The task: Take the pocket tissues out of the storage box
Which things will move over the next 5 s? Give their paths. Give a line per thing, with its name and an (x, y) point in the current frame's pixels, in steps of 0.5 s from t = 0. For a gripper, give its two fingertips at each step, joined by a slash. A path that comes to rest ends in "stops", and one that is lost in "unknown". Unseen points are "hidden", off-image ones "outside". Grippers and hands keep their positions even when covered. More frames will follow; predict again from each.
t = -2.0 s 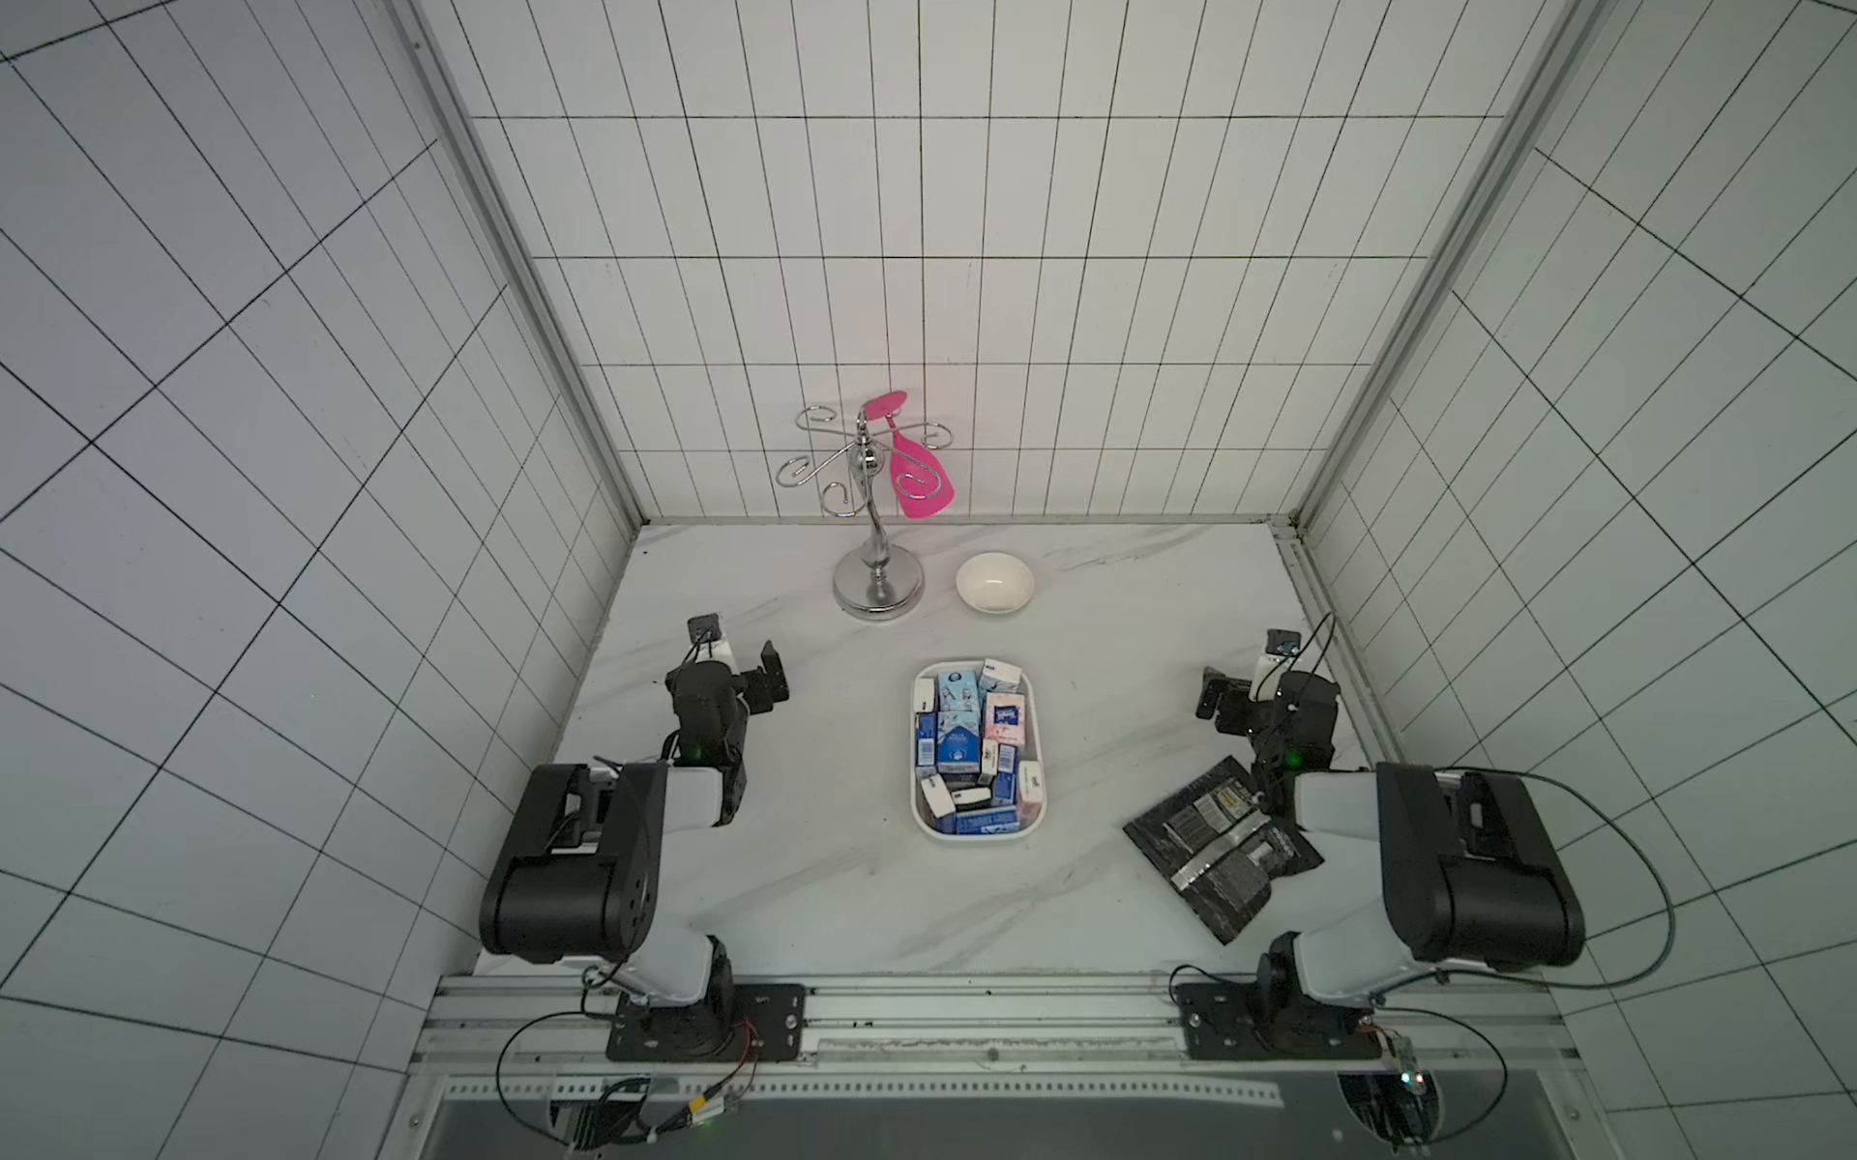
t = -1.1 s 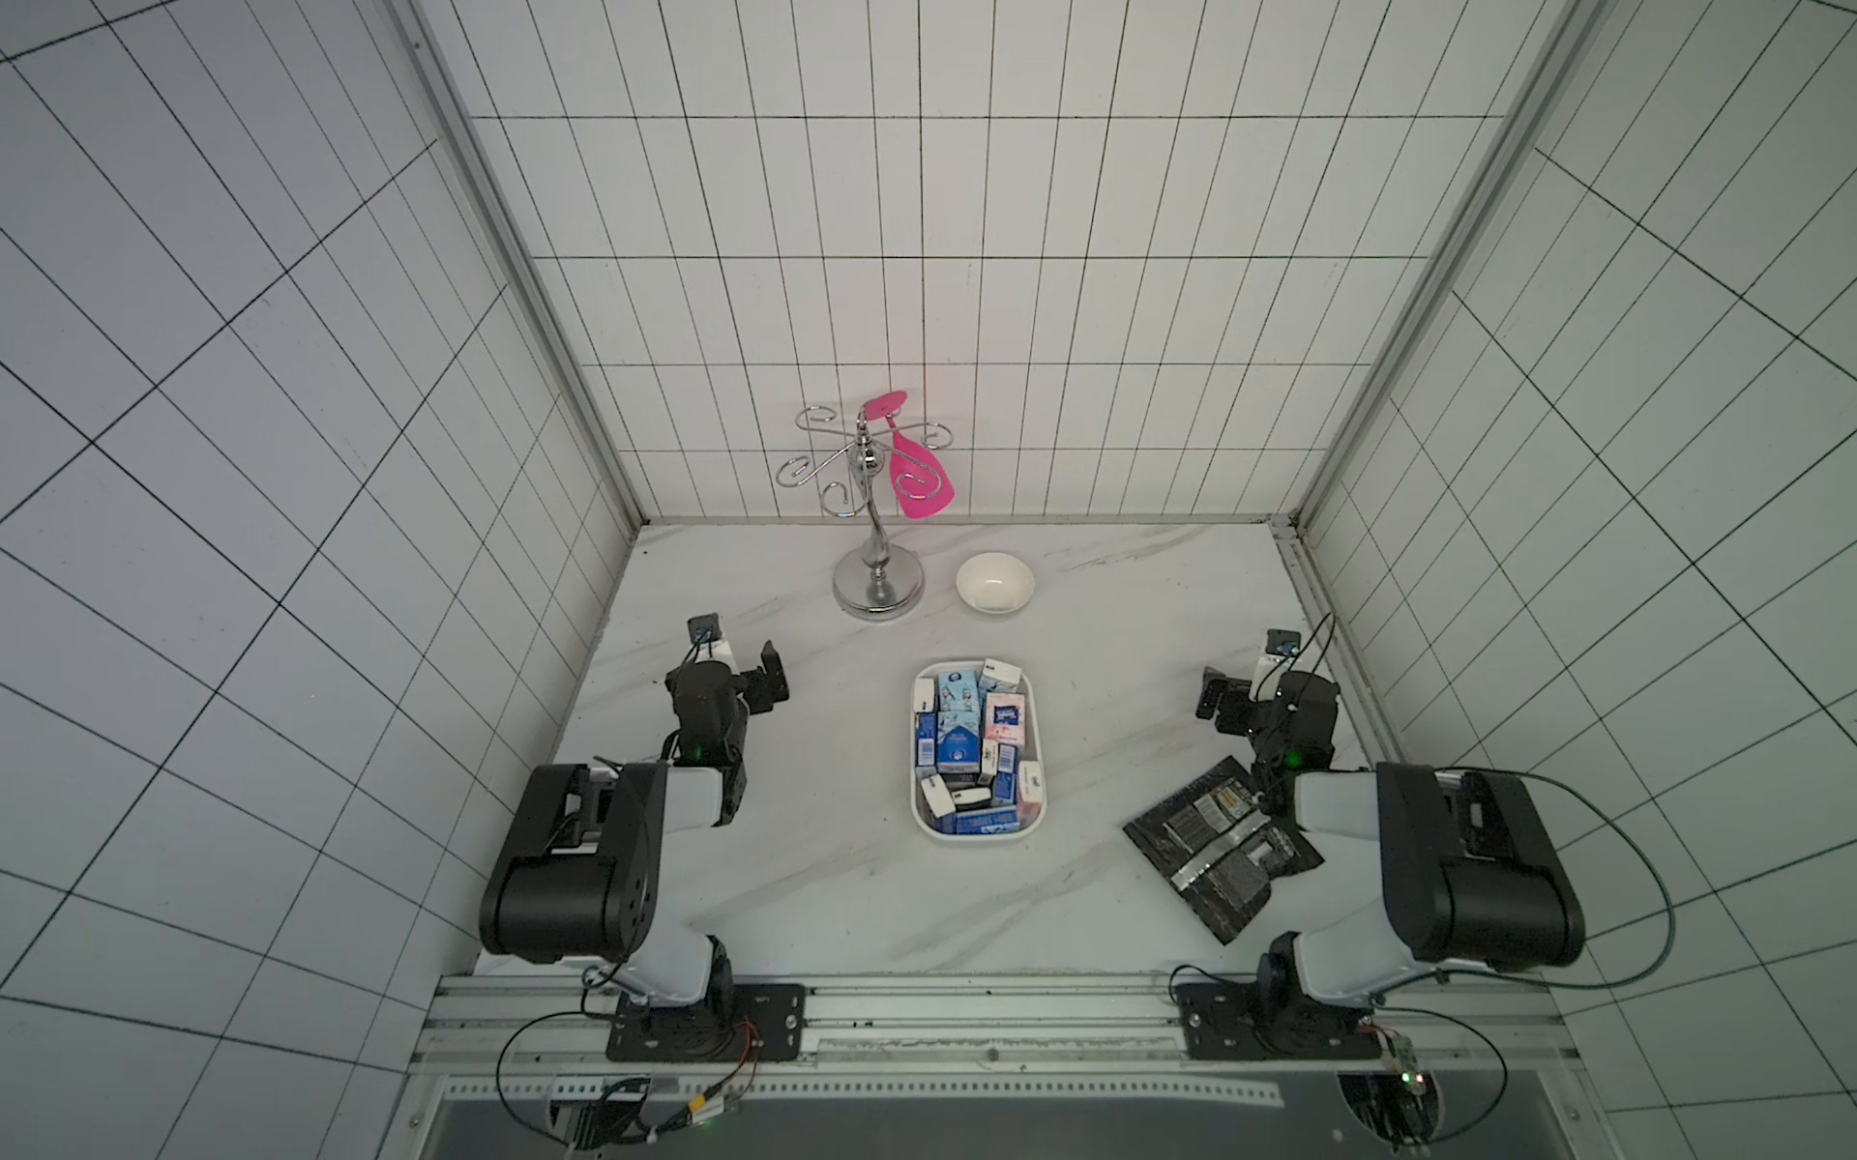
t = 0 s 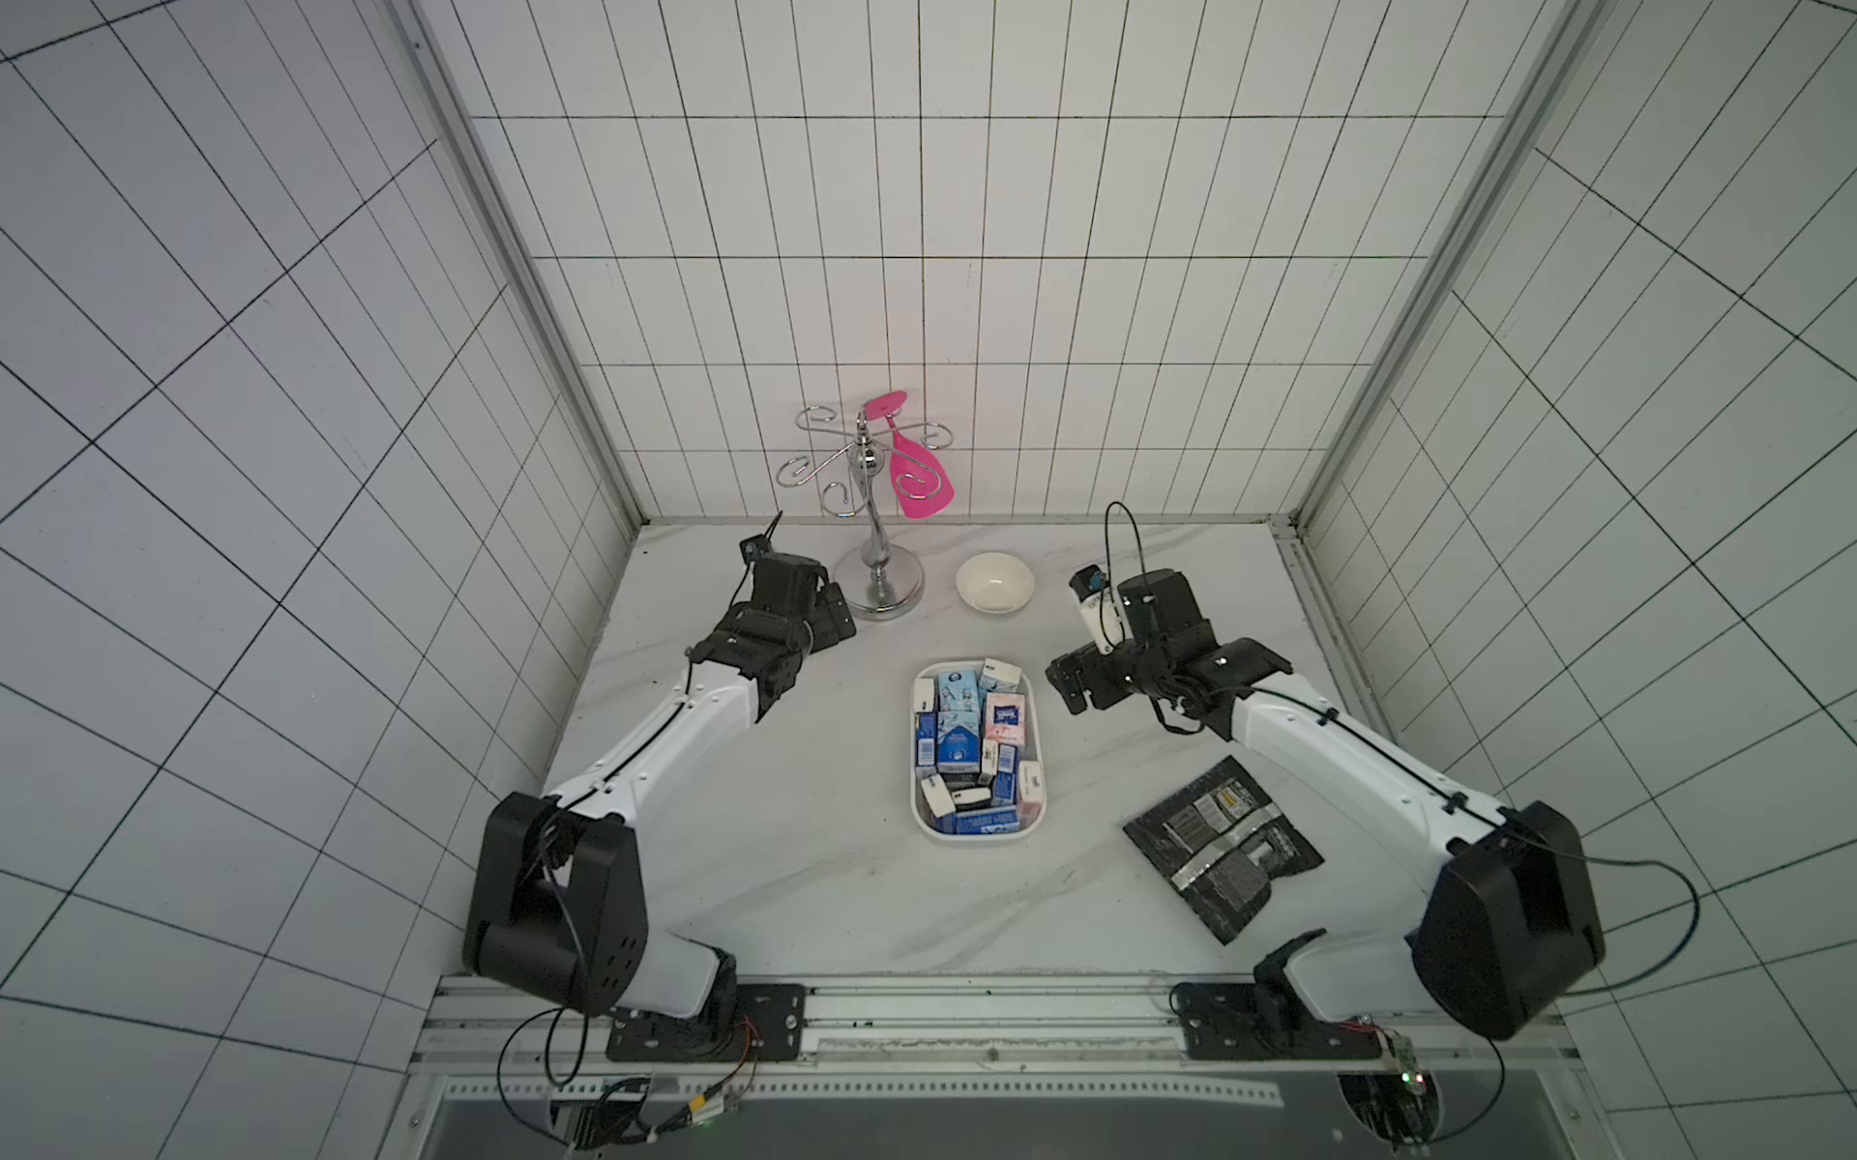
blue and white pocket tissue pack: (1001, 676) (1001, 676) (1001, 676) (1000, 676) (999, 678) (998, 678) (998, 676) (1042, 649) (1066, 628) stops
robot's left gripper: (768, 625)/(835, 600) (765, 691)/(835, 674) (759, 681)/(829, 662) (751, 679)/(822, 658) (751, 674)/(821, 653) (748, 670)/(819, 647) (749, 670)/(819, 646) (747, 674)/(817, 649) (742, 675)/(813, 649) (729, 679)/(796, 645) (721, 683)/(786, 646)
robot's right gripper: (1047, 675)/(1105, 644) (1017, 691)/(1061, 657) (995, 681)/(1027, 651) (986, 682)/(1011, 655) (986, 681)/(1000, 664) (989, 677)/(996, 669) (995, 664)/(1000, 658) (1019, 615)/(1023, 612) (1089, 592)/(1098, 590) (1073, 622)/(1111, 620) (1051, 612)/(1104, 600)

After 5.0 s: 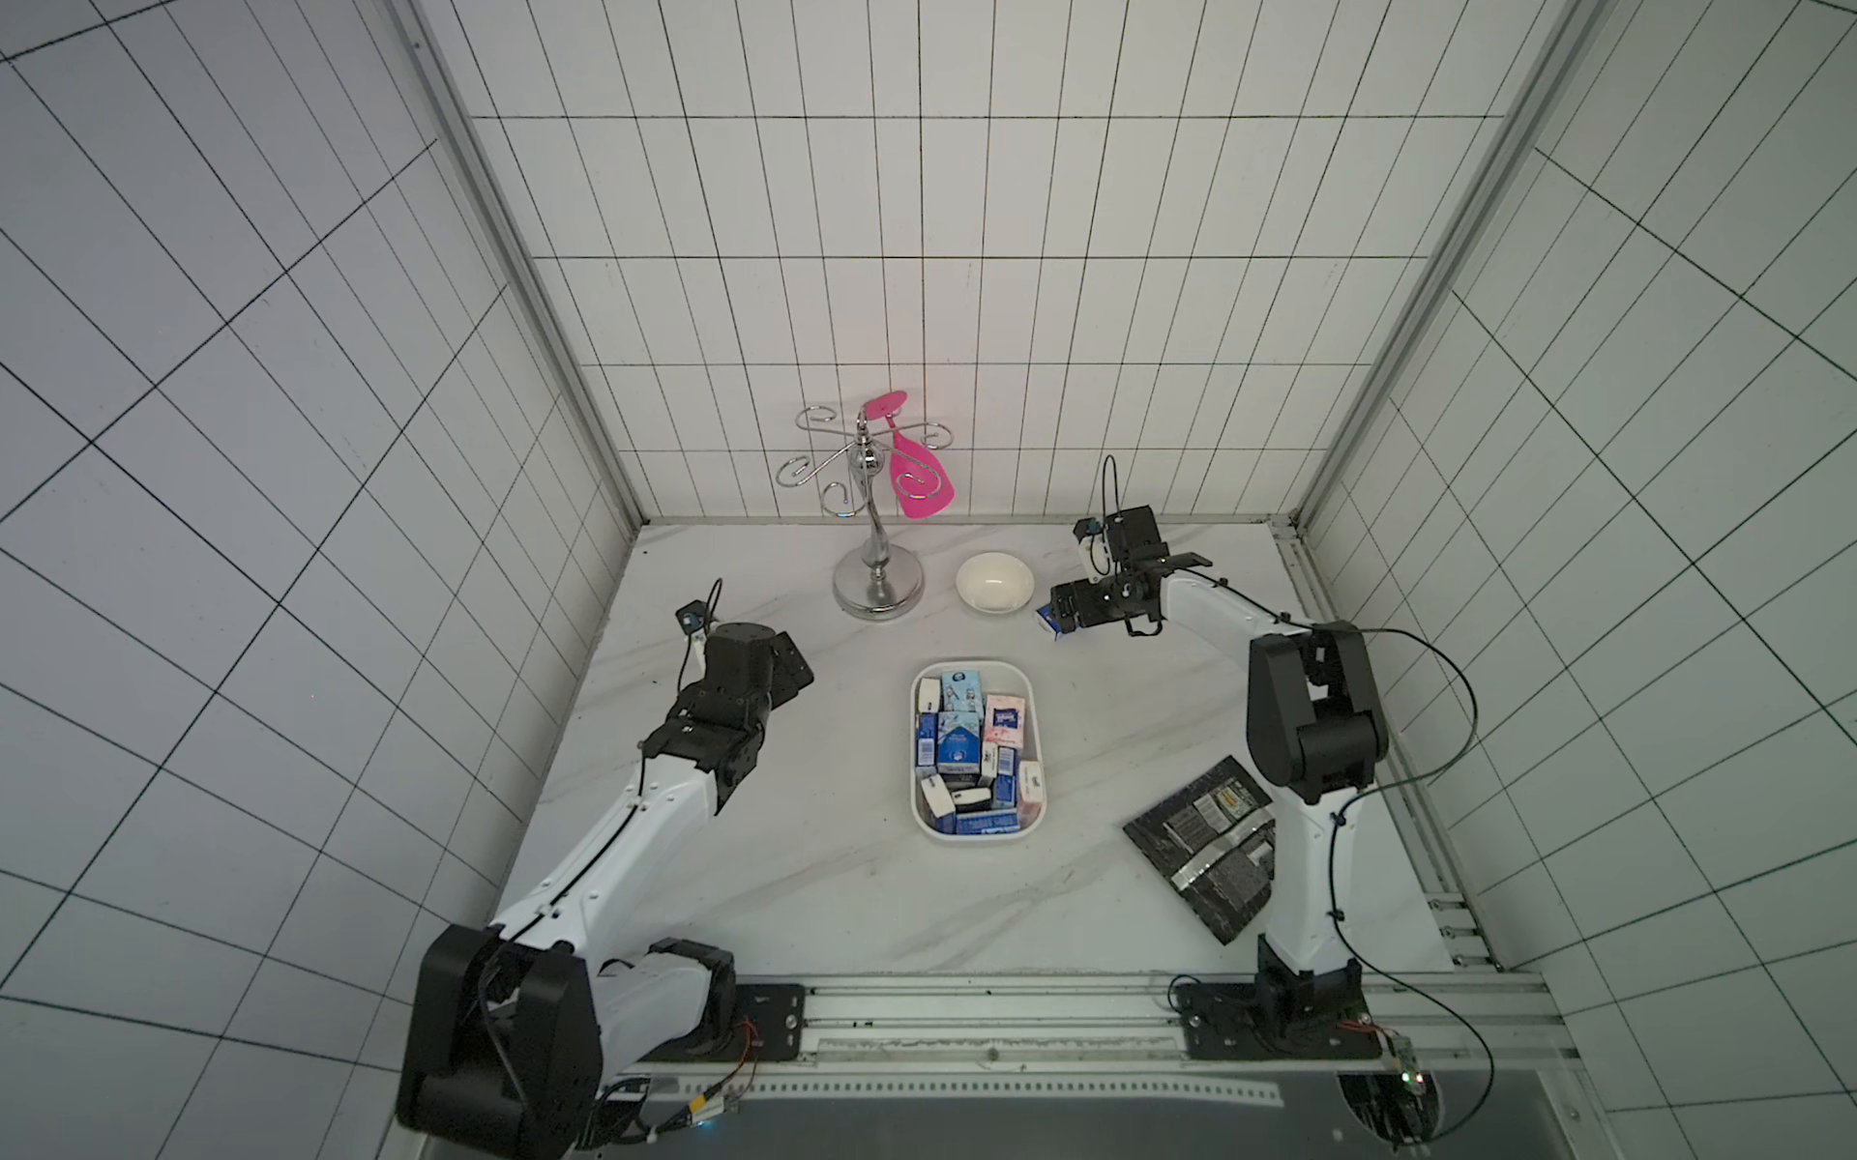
blue and white pocket tissue pack: (1056, 618) (1056, 623) hidden hidden hidden hidden (1077, 664) hidden hidden (1077, 664) hidden
robot's right gripper: (1051, 612)/(1104, 600) (1045, 626)/(1092, 600) (1043, 628)/(1085, 598) (1049, 631)/(1082, 608) (1064, 660)/(1101, 643) (1056, 669)/(1108, 651) (988, 670)/(1038, 643) (935, 695)/(977, 674) (914, 686)/(952, 671) (920, 692)/(935, 686) (923, 677)/(933, 674)

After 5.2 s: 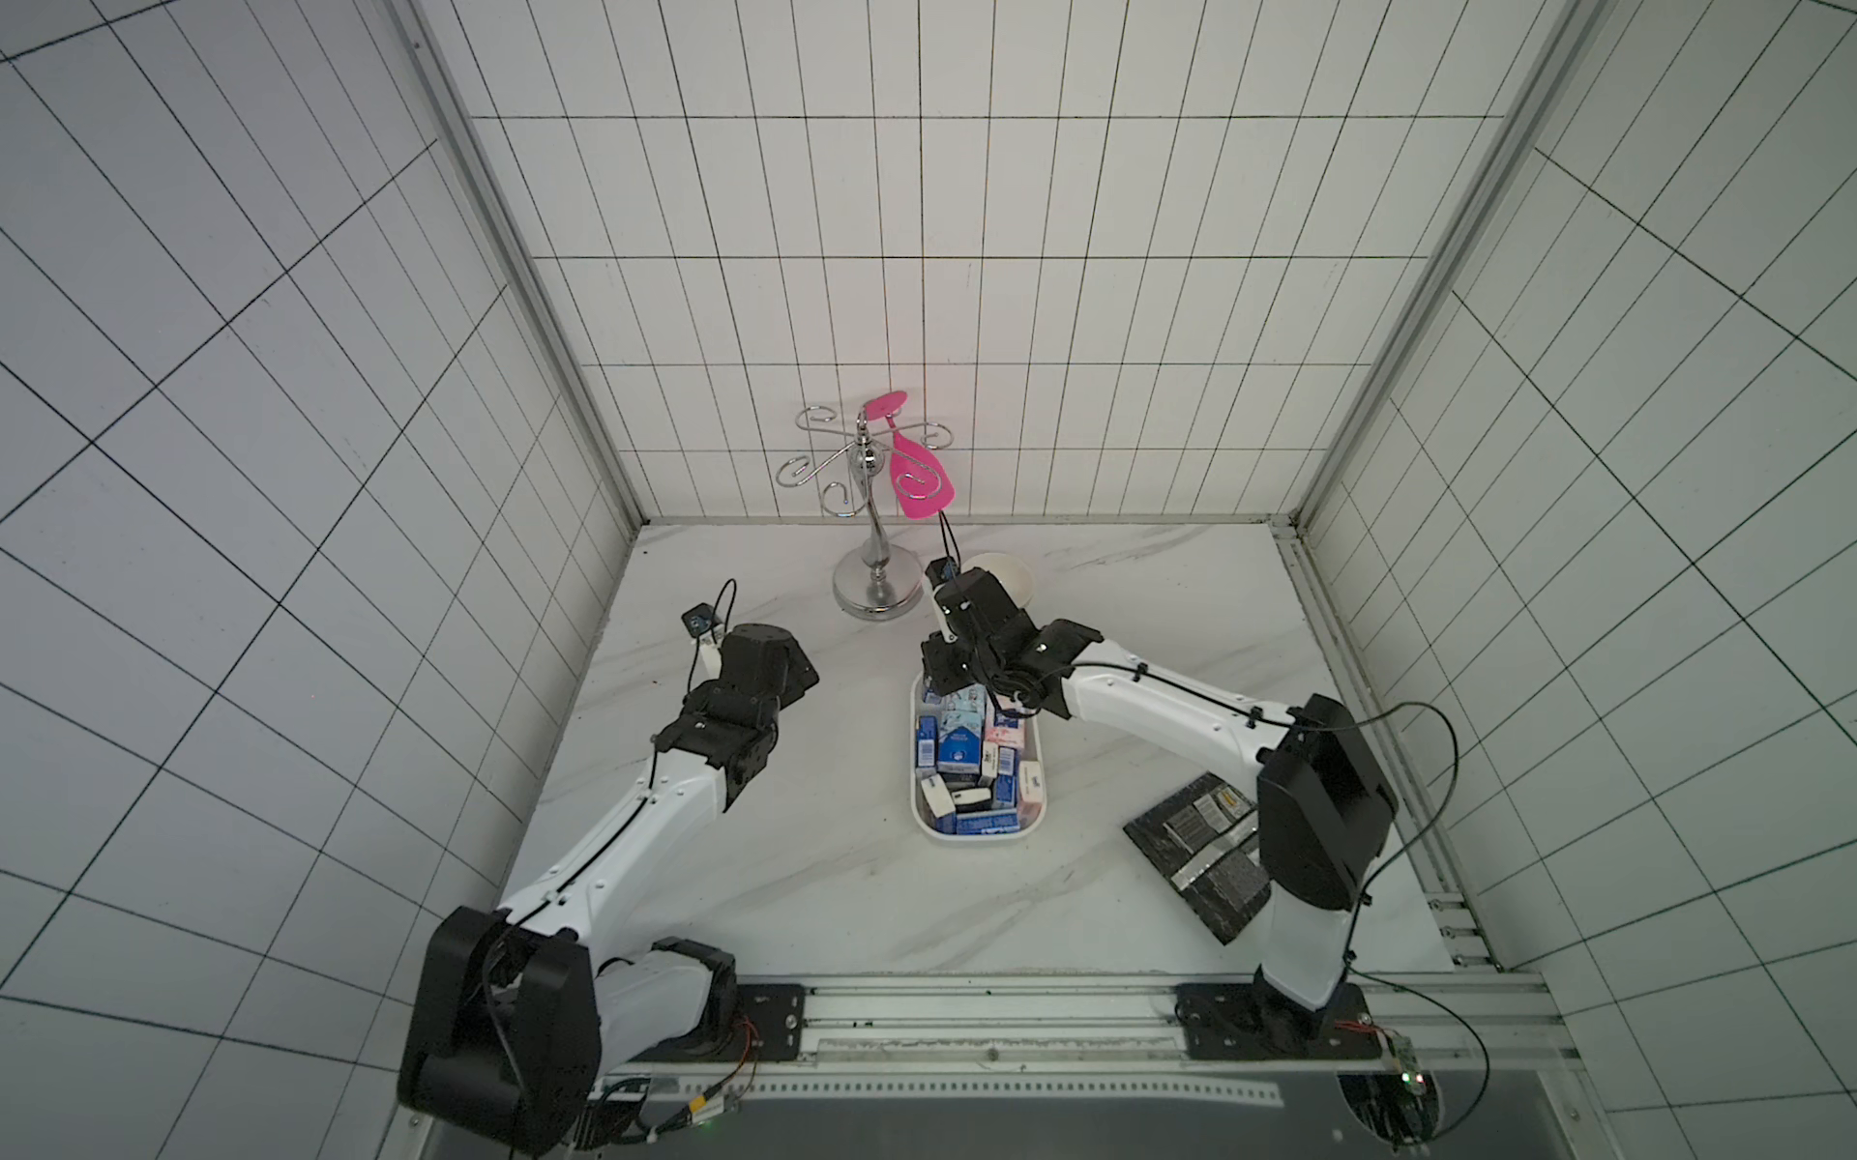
dark blue patterned tissue pack: (931, 687) hidden hidden (1148, 659) (1142, 665) (1140, 667) (1138, 667) (1135, 667) (1125, 662) stops
robot's right gripper: (927, 653)/(937, 650) (1074, 609)/(1084, 608) (1156, 643)/(1164, 642) (1133, 629)/(1151, 625) (1115, 630)/(1147, 625) (1123, 635)/(1186, 650) (1115, 641)/(1171, 659) (1116, 652)/(1163, 664) (1109, 657)/(1155, 658) (1098, 644)/(1143, 641) (1083, 652)/(1129, 648)

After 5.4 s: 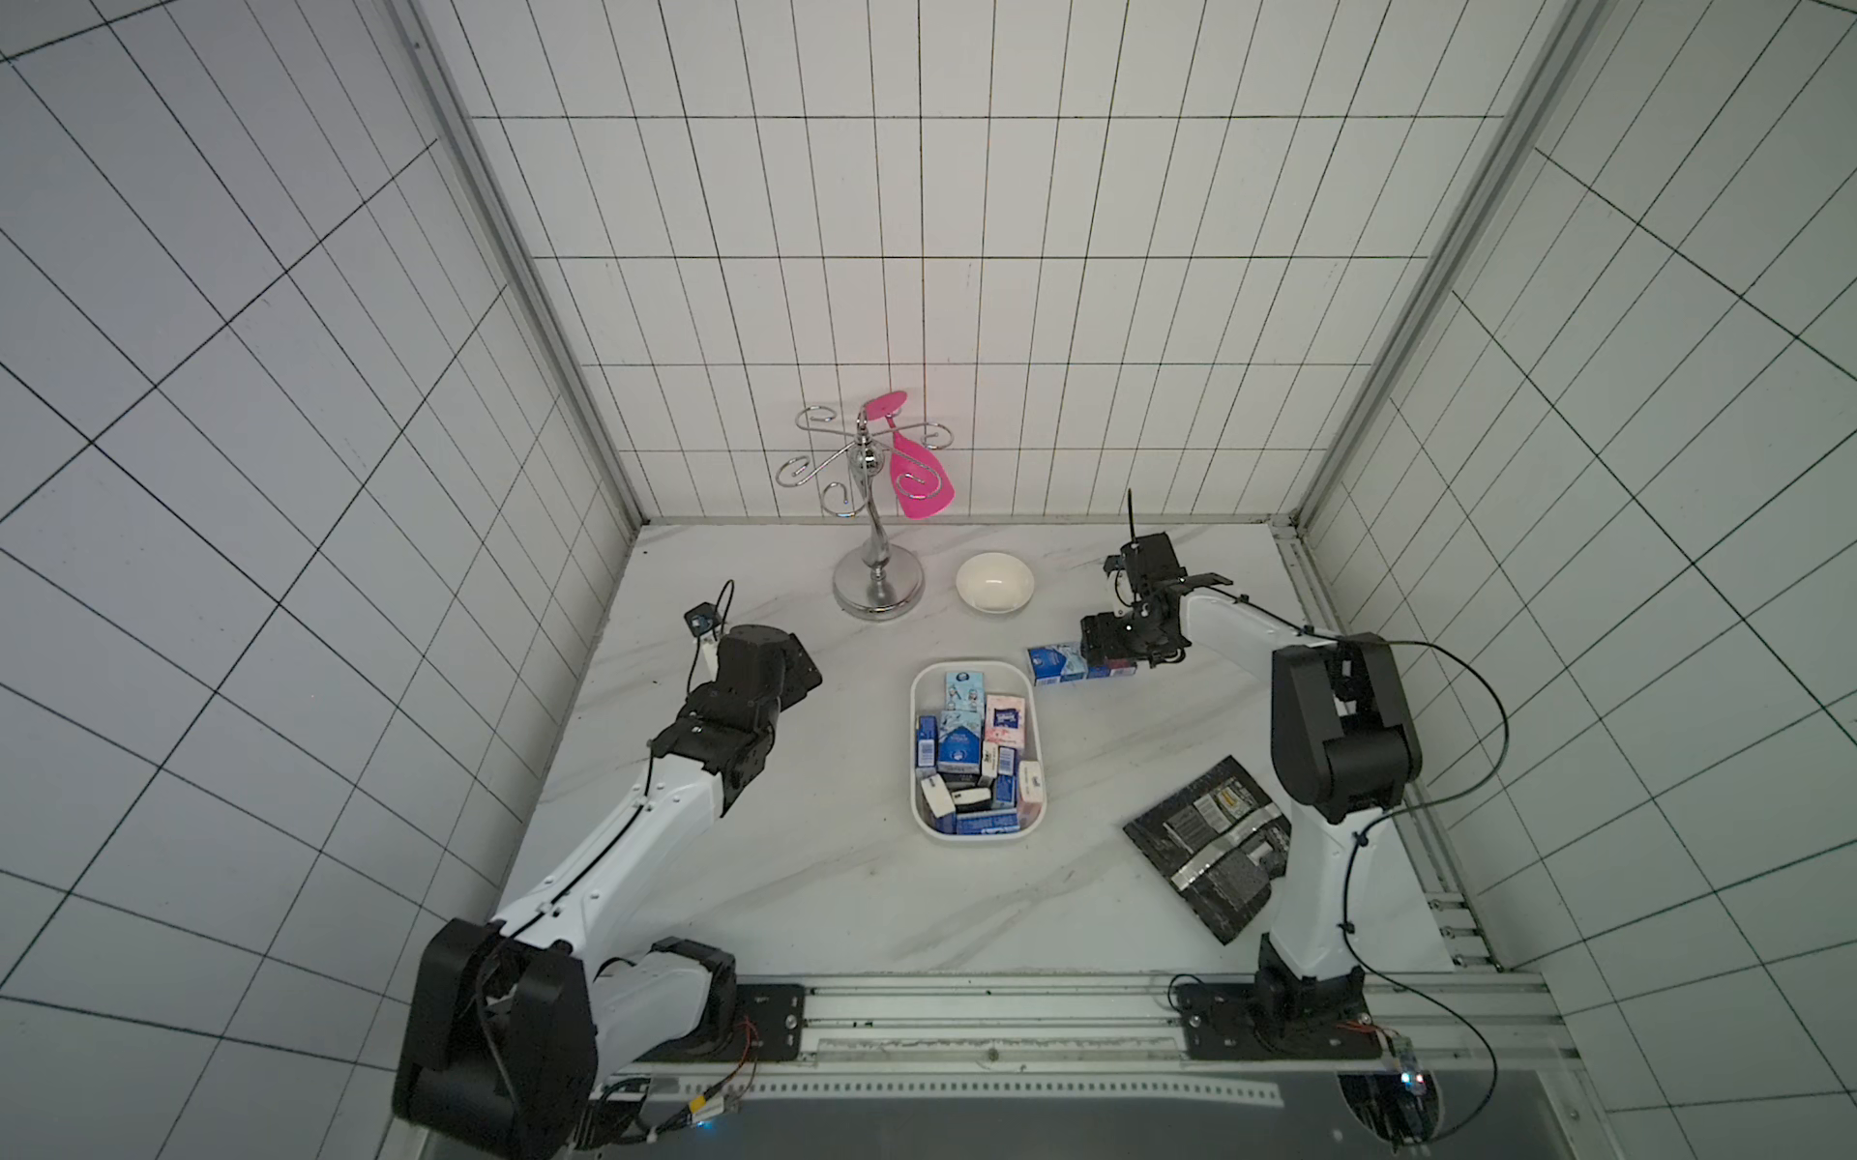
dark blue and red tissue pack: (926, 739) (926, 739) (926, 739) hidden hidden hidden hidden hidden hidden (1030, 696) (1105, 707)
robot's right gripper: (1082, 651)/(1131, 647) (1019, 645)/(1073, 625) (925, 723)/(965, 696) (913, 749)/(944, 727) (911, 743)/(937, 726) (919, 739)/(936, 729) (921, 742)/(948, 727) (922, 740)/(936, 732) (933, 711)/(943, 707) (1053, 653)/(1063, 651) (1107, 703)/(1117, 702)

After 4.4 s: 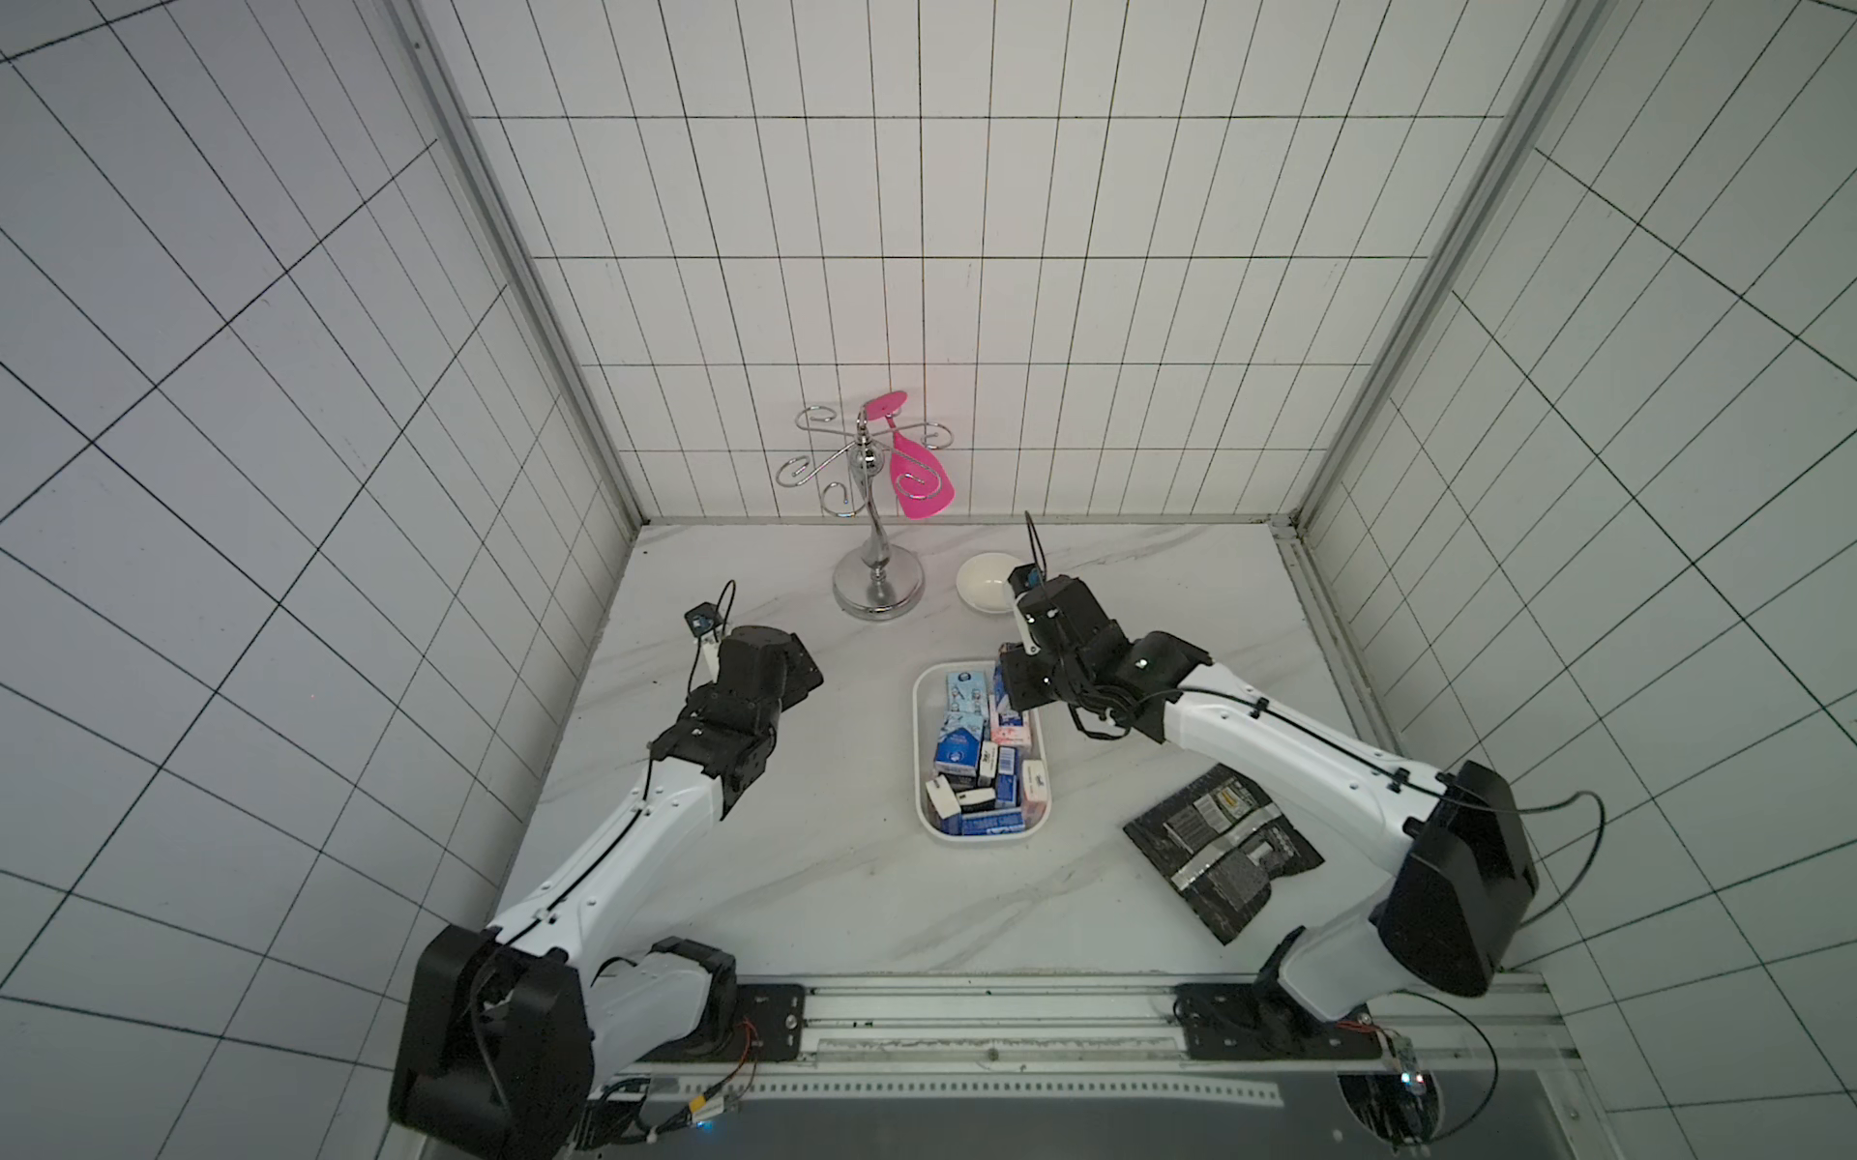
dark blue and red tissue pack: (1004, 693) (1103, 705) (1111, 715) (1117, 718) (1120, 715) (1122, 712) (1106, 712) (1081, 711) (1077, 710) (1074, 710) hidden
robot's right gripper: (1006, 666)/(1017, 663) (1104, 683)/(1115, 682) (1088, 709)/(1129, 704) (1071, 684)/(1115, 682) (1109, 692)/(1149, 693) (1141, 690)/(1170, 694) (1131, 705)/(1157, 708) (1085, 711)/(1119, 710) (1060, 699)/(1107, 705) (1052, 718)/(1096, 722) (1078, 713)/(1108, 713)

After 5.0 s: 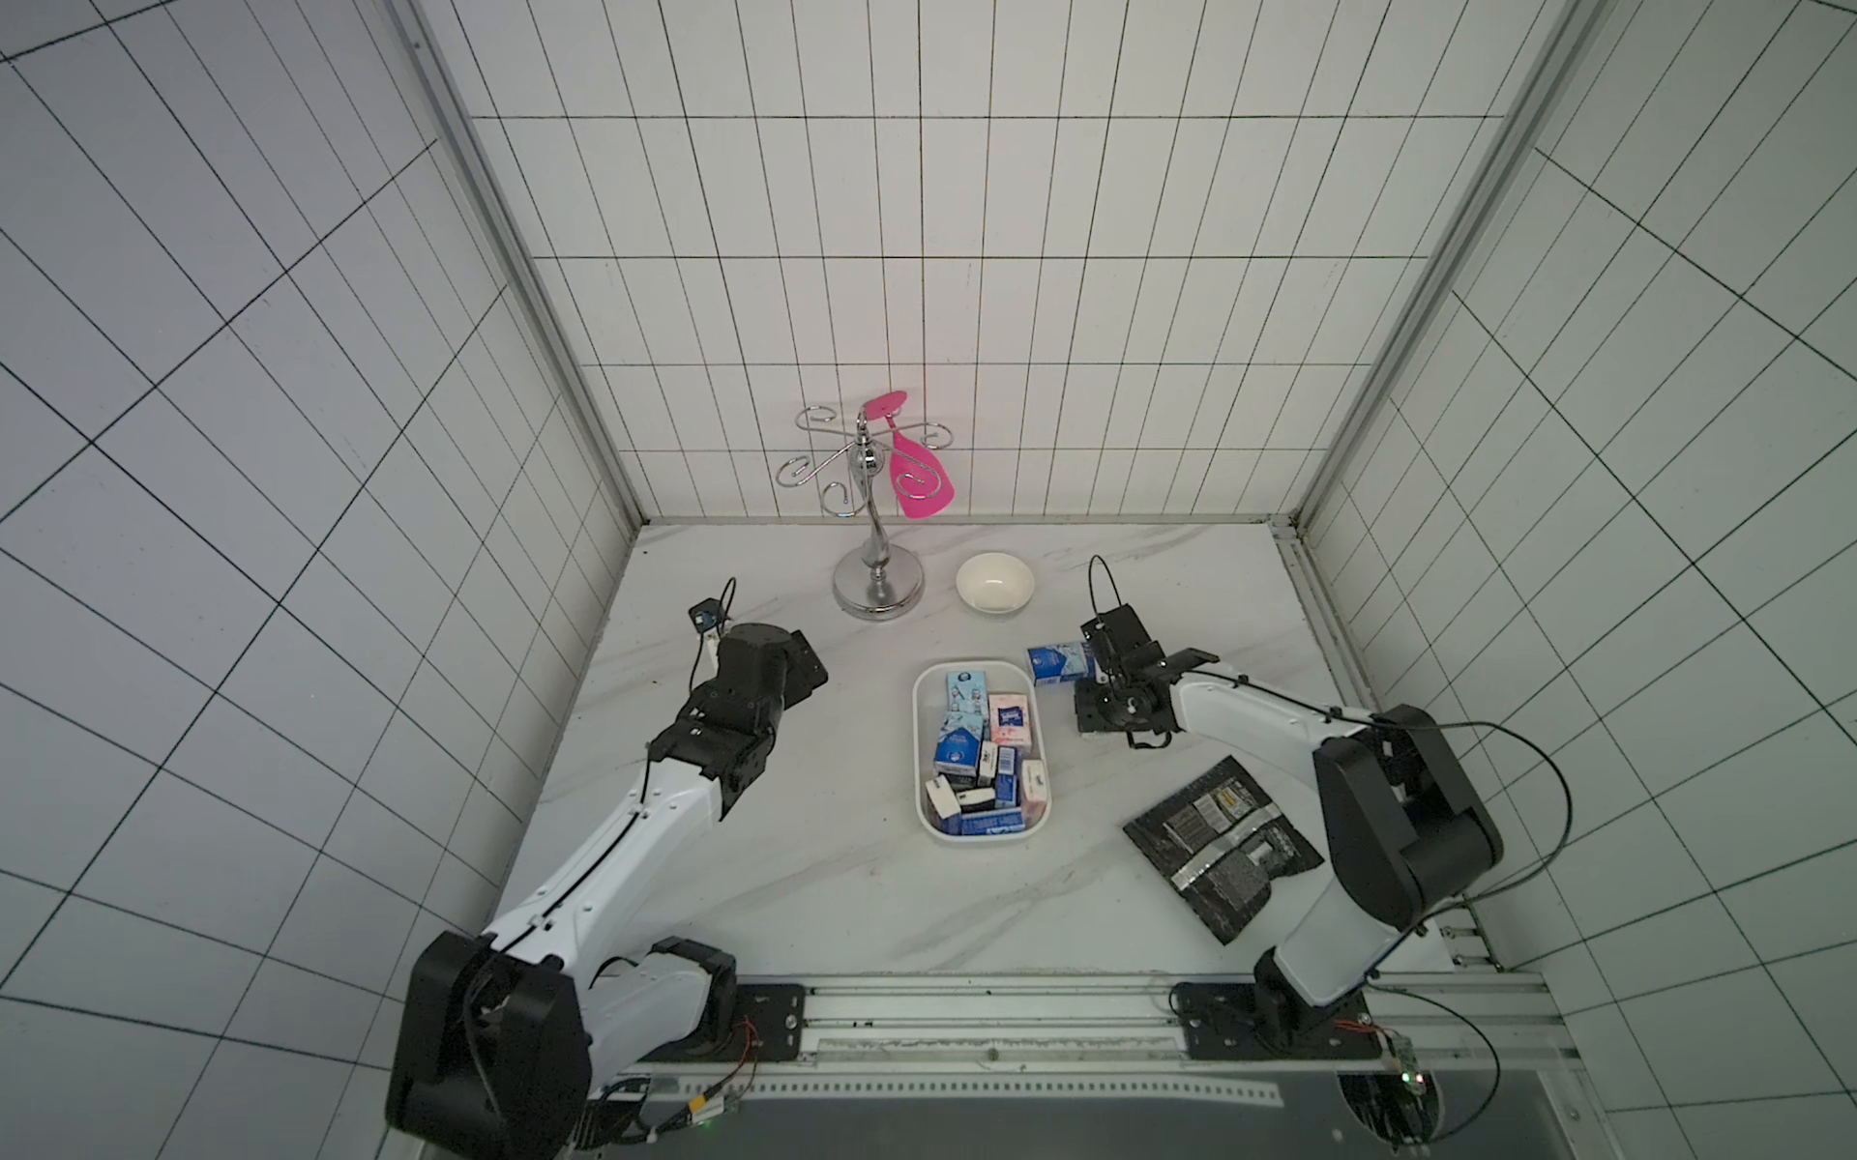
robot's right gripper: (1082, 710)/(1113, 710) (1168, 653)/(1200, 662) (1158, 630)/(1188, 637) (1138, 648)/(1168, 652) (1146, 649)/(1187, 657) (1129, 643)/(1172, 646) (982, 718)/(1028, 697) (945, 752)/(995, 732) (934, 742)/(986, 725) (928, 744)/(976, 731) (935, 732)/(949, 729)

